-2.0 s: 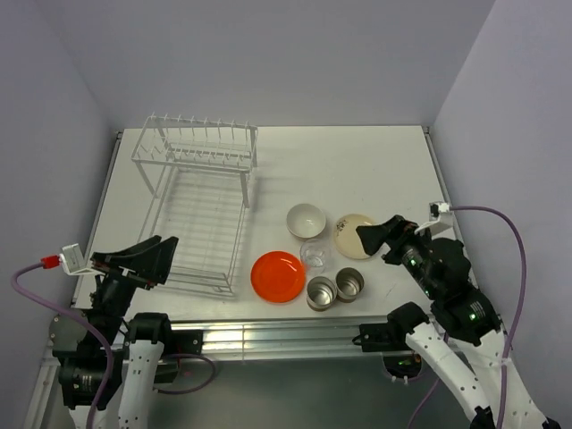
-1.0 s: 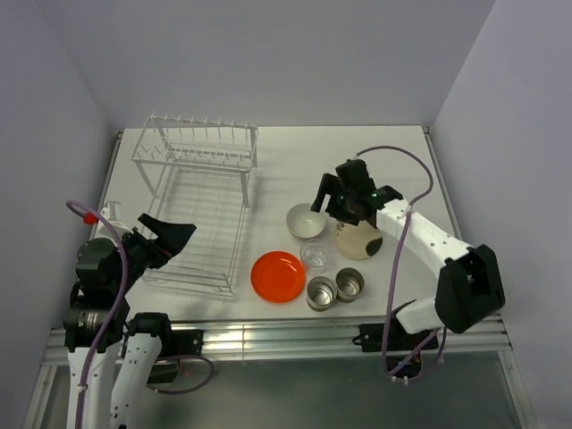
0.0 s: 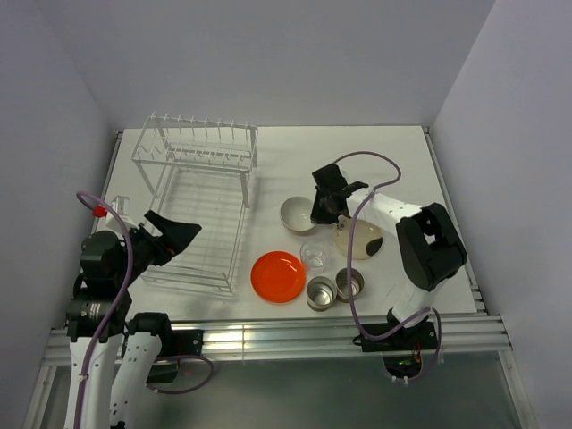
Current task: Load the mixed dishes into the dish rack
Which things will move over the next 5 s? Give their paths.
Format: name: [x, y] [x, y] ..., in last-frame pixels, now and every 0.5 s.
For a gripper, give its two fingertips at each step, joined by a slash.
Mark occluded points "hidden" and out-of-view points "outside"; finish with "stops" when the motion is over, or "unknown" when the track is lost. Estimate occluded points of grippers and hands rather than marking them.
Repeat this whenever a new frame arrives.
beige bowl with white interior: [299, 215] [293, 211] [269, 232] [243, 244] [232, 241] [228, 237] [223, 234] [216, 235] [215, 237] [207, 237] [184, 231]
robot's left gripper: [181, 237]/[198, 225] [202, 238]/[215, 228] [212, 239]/[221, 230] [216, 243]/[223, 235] [219, 250]/[224, 243] [219, 247]/[223, 240] [214, 244]/[220, 236] [206, 245]/[215, 236] [205, 247]/[214, 238] [196, 249]/[207, 239] [167, 241]/[185, 230]
robot's right gripper: [315, 221]/[315, 221] [309, 211]/[309, 211] [281, 232]/[282, 231] [255, 242]/[255, 242] [244, 236]/[244, 236] [242, 232]/[242, 232] [236, 230]/[237, 230] [229, 230]/[230, 230] [222, 229]/[236, 225] [223, 222]/[243, 216] [247, 209]/[267, 205]

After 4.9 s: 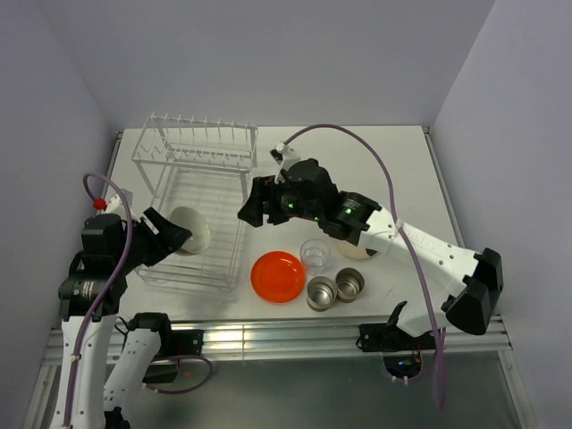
beige bowl with white interior: [188, 231] [167, 231] [158, 218] [158, 234] [164, 242] [163, 240] [162, 240] [162, 239] [166, 233] [194, 230] [216, 240]
robot's left gripper: [172, 242]/[189, 232] [153, 242]/[174, 231] [140, 224]/[164, 216] [160, 218]/[160, 218] [164, 219]/[164, 219] [172, 222]/[185, 220] [176, 233]/[191, 230] [181, 241]/[190, 239] [189, 229]/[189, 229] [206, 212]/[207, 212] [220, 235]/[220, 235]
robot's right gripper: [239, 213]/[259, 208] [267, 208]/[286, 205] [269, 211]/[288, 208] [275, 206]/[293, 203] [277, 213]/[294, 210] [277, 216]/[295, 214] [281, 219]/[298, 216] [283, 220]/[300, 217] [280, 219]/[297, 216] [286, 207]/[304, 206] [299, 215]/[318, 213]

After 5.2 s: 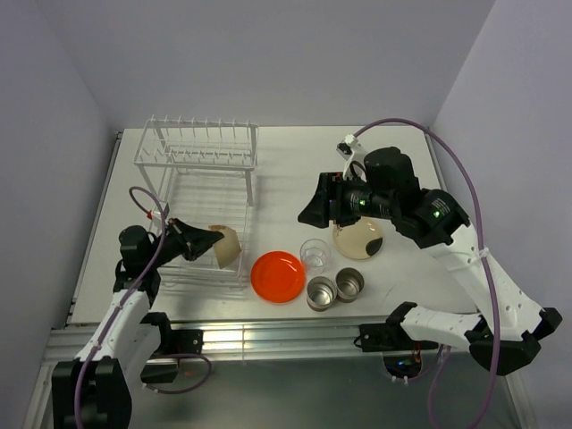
beige bowl with white interior: [224, 246] [228, 233] [227, 234] [224, 228] [221, 224] [219, 227] [218, 227] [199, 218] [188, 249] [205, 244] [216, 238]
robot's left gripper: [222, 235]/[222, 235] [222, 223]/[222, 223] [223, 223]/[223, 222] [224, 224]/[224, 224] [215, 210]/[215, 210] [215, 220]/[215, 219] [214, 220]/[213, 219] [194, 200]/[194, 199] [191, 229]/[191, 229] [207, 225]/[208, 224] [215, 218]/[215, 218]
robot's right gripper: [300, 216]/[318, 214] [301, 216]/[320, 213] [280, 215]/[294, 214] [261, 215]/[274, 215] [255, 216]/[270, 217] [247, 216]/[259, 221] [246, 219]/[257, 225] [253, 219]/[270, 218] [242, 228]/[262, 220] [232, 232]/[252, 223] [236, 237]/[255, 228]

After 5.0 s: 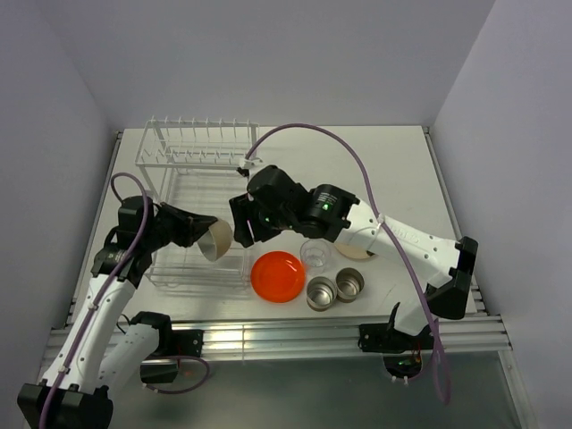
beige bowl with white interior: [215, 239] [228, 232] [230, 224] [226, 217] [213, 216] [208, 218] [203, 206] [195, 222] [204, 239] [207, 243] [208, 241]
robot's left gripper: [214, 220]/[214, 219] [225, 220]/[225, 220] [228, 211]/[228, 210] [223, 208]/[223, 207] [209, 206]/[209, 205] [205, 208]/[204, 208] [197, 186]/[197, 186] [202, 202]/[202, 202] [204, 225]/[204, 225] [207, 222]/[207, 221] [208, 217]/[208, 217]
robot's right gripper: [236, 237]/[255, 228] [250, 240]/[269, 231] [259, 243]/[278, 234] [262, 243]/[280, 235] [259, 241]/[277, 234] [259, 239]/[277, 234] [261, 233]/[280, 228] [246, 224]/[264, 217] [238, 223]/[256, 217] [227, 241]/[242, 233] [218, 239]/[233, 232]

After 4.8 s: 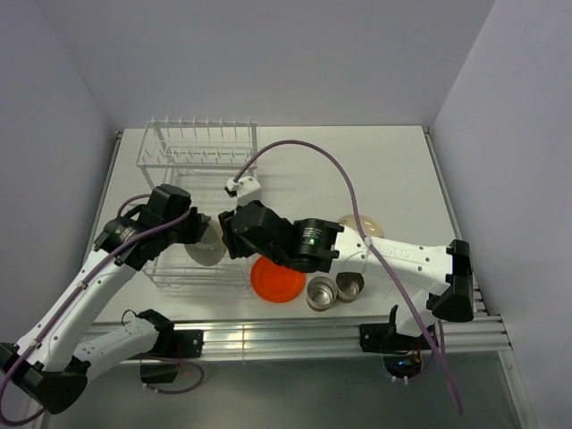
beige bowl with white interior: [206, 242] [211, 239] [214, 239] [213, 239] [214, 242] [224, 239] [251, 227] [272, 218] [278, 220] [274, 224] [274, 224]
robot's left gripper: [207, 219]/[207, 219] [212, 216]/[212, 215] [216, 215]/[216, 215] [220, 217]/[220, 217] [224, 224]/[226, 207] [227, 232]/[231, 209] [223, 242]/[226, 220] [240, 230]/[252, 215] [243, 222]/[255, 217] [245, 228]/[257, 224] [250, 227]/[260, 222]
robot's right gripper: [224, 238]/[239, 231] [220, 241]/[235, 234] [226, 238]/[238, 232] [238, 233]/[238, 233] [241, 232]/[241, 232] [247, 231]/[247, 231] [278, 215]/[278, 215] [290, 220]/[290, 220] [292, 224]/[292, 224] [285, 230]/[286, 230] [285, 230]/[286, 230]

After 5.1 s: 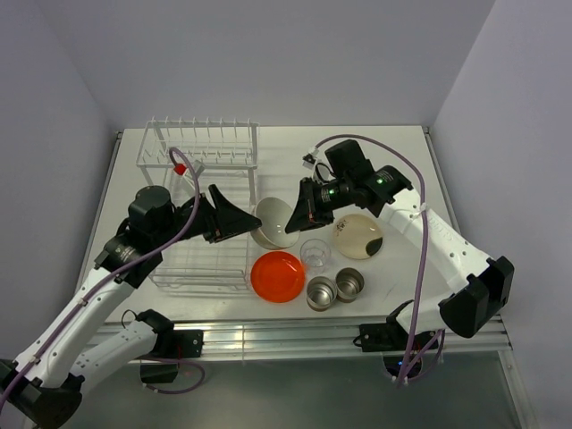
beige bowl with white interior: [274, 223] [272, 221] [269, 219] [259, 223] [243, 227] [237, 229] [231, 232] [225, 233] stops
robot's left gripper: [250, 227]/[261, 222] [251, 234]/[264, 223] [253, 232]/[264, 219] [242, 236]/[254, 222] [224, 241]/[236, 228] [222, 243]/[235, 227] [221, 242]/[234, 228] [215, 242]/[228, 228] [210, 244]/[223, 230] [204, 245]/[219, 228] [205, 244]/[216, 230]
robot's right gripper: [286, 230]/[286, 230] [284, 227]/[284, 227] [282, 225]/[282, 225] [271, 230]/[271, 230] [253, 232]/[253, 232] [249, 235]/[249, 235] [243, 238]/[243, 238] [238, 237]/[238, 237] stops

